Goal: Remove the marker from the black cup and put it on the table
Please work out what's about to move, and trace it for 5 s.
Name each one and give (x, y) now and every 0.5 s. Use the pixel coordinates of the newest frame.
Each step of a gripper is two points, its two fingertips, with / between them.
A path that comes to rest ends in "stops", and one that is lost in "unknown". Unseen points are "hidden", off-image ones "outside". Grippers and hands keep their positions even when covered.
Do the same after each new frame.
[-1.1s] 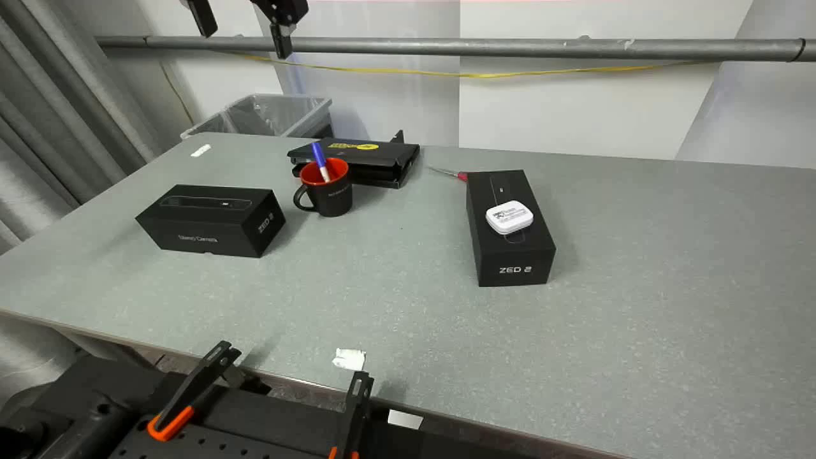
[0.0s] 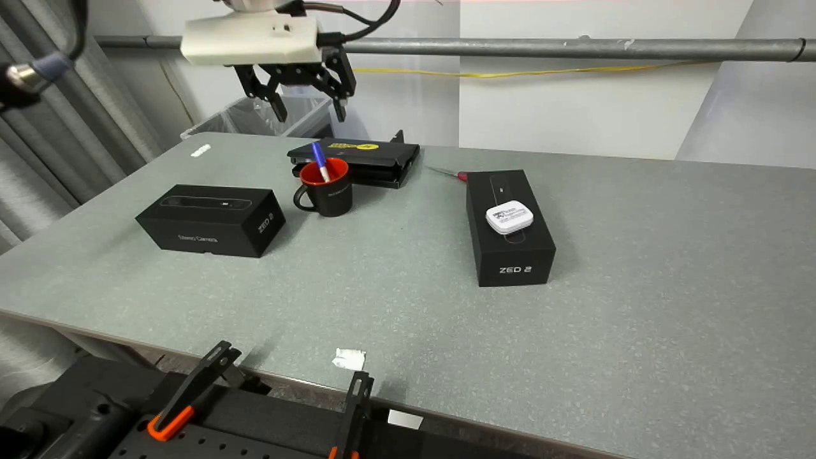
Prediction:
white marker with blue cap: (325, 175) (325, 175) (325, 175) (325, 175) (325, 175) (325, 175) (325, 175) (322, 178) (315, 176) (332, 178) (354, 180)
robot gripper: (282, 120)/(342, 120) (284, 126)/(340, 125) (285, 133)/(339, 130) (288, 140)/(339, 136) (296, 150)/(344, 147) (283, 155)/(331, 150) (278, 160)/(325, 154) (293, 161)/(317, 157) (302, 151)/(313, 149) (324, 150)/(334, 149) (347, 151)/(358, 150)

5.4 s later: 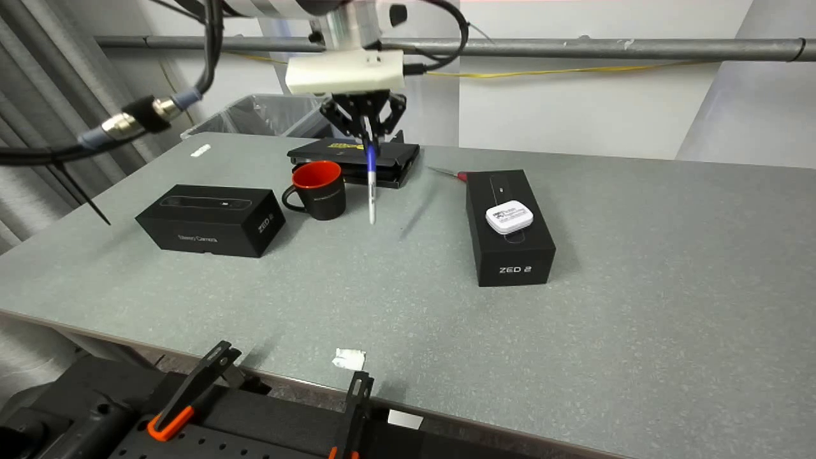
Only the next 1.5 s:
white marker with blue cap: (371, 182) (371, 198) (370, 214) (370, 229)
robot gripper: (366, 152)/(377, 150) (365, 160)/(390, 159) (365, 168)/(402, 167) (365, 176)/(413, 175)

